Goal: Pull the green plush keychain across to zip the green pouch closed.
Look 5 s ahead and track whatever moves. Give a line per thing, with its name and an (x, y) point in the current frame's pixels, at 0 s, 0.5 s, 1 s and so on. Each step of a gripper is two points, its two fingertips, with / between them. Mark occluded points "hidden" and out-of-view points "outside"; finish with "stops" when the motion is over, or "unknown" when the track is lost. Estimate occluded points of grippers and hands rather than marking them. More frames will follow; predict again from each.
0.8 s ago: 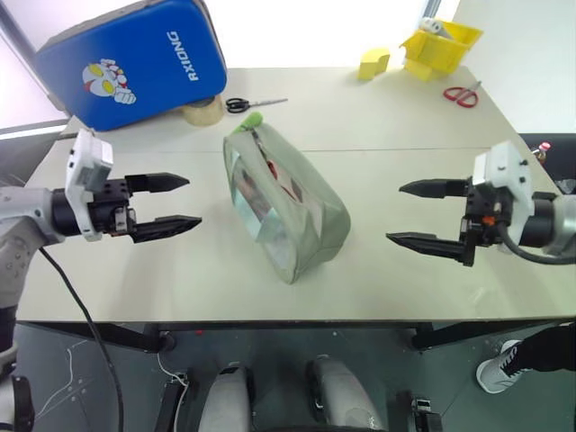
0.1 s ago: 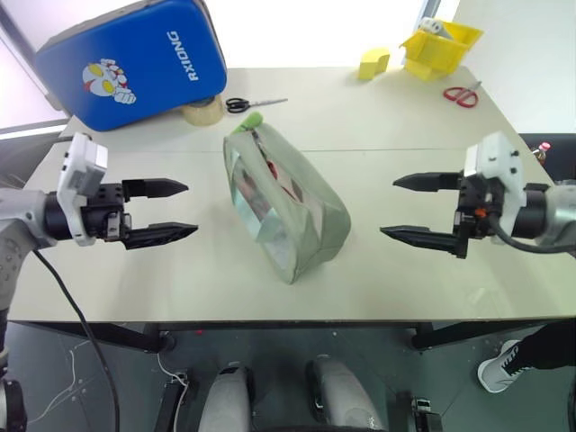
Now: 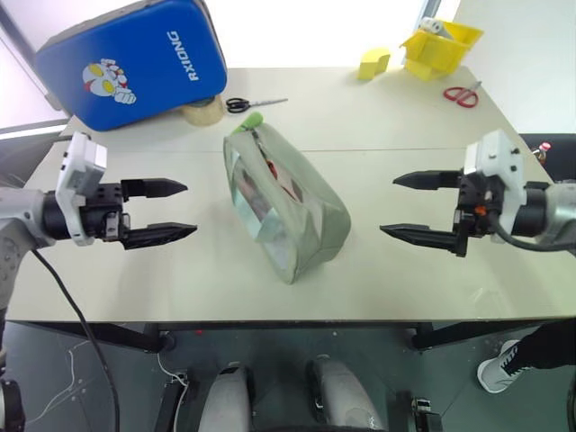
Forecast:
green zippered pouch: (285, 203) (285, 203) (285, 203) (285, 200) (298, 201) (307, 203) (308, 203) (309, 203) (309, 203) (304, 202) (304, 201)
green plush keychain: (250, 122) (250, 122) (250, 122) (244, 123) (231, 158) (221, 185) (221, 185) (221, 185) (221, 185) (220, 184) (215, 171)
left gripper: (188, 188)/(198, 227) (190, 185)/(200, 225) (189, 159)/(195, 201) (185, 152)/(191, 195) (187, 151)/(193, 195) (190, 152)/(196, 197) (195, 156)/(201, 200) (199, 159)/(205, 202) (199, 164)/(207, 206) (204, 160)/(216, 186) (209, 161)/(213, 168)
right gripper: (392, 182)/(379, 228) (353, 137)/(338, 183) (280, 156)/(256, 186) (268, 175)/(259, 187) (297, 180)/(293, 191) (315, 180)/(314, 202) (329, 162)/(329, 204) (367, 152)/(366, 202) (384, 185)/(379, 207) (380, 191)/(374, 201) (378, 188)/(373, 198)

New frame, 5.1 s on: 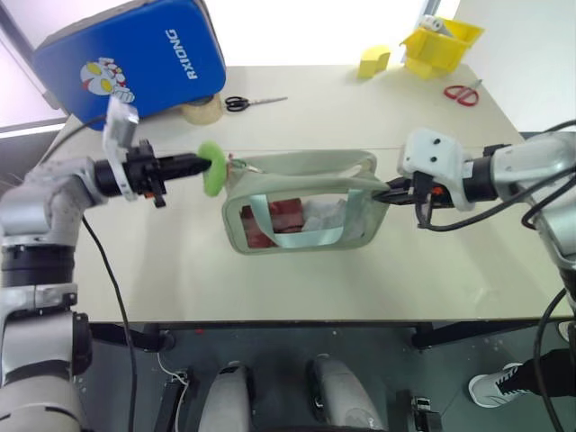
green plush keychain: (213, 168) (240, 165) (267, 161) (272, 160) (273, 158) (278, 157) (299, 142) (404, 175) (407, 204) (387, 211) (379, 213)
left gripper: (210, 161)/(212, 165) (218, 148)/(223, 165) (226, 134)/(234, 166) (232, 159)/(239, 182) (238, 185)/(243, 196) (244, 184)/(248, 195) (244, 184)/(249, 195) (237, 186)/(243, 197) (236, 179)/(241, 200) (237, 166)/(240, 202) (226, 150)/(232, 193)
right gripper: (378, 187)/(373, 197) (373, 186)/(368, 195) (369, 184)/(364, 194) (369, 181)/(362, 198) (373, 175)/(362, 215) (285, 144)/(282, 184) (295, 130)/(292, 147) (408, 163)/(406, 170) (421, 177)/(412, 191) (417, 157)/(397, 183) (407, 145)/(384, 180)

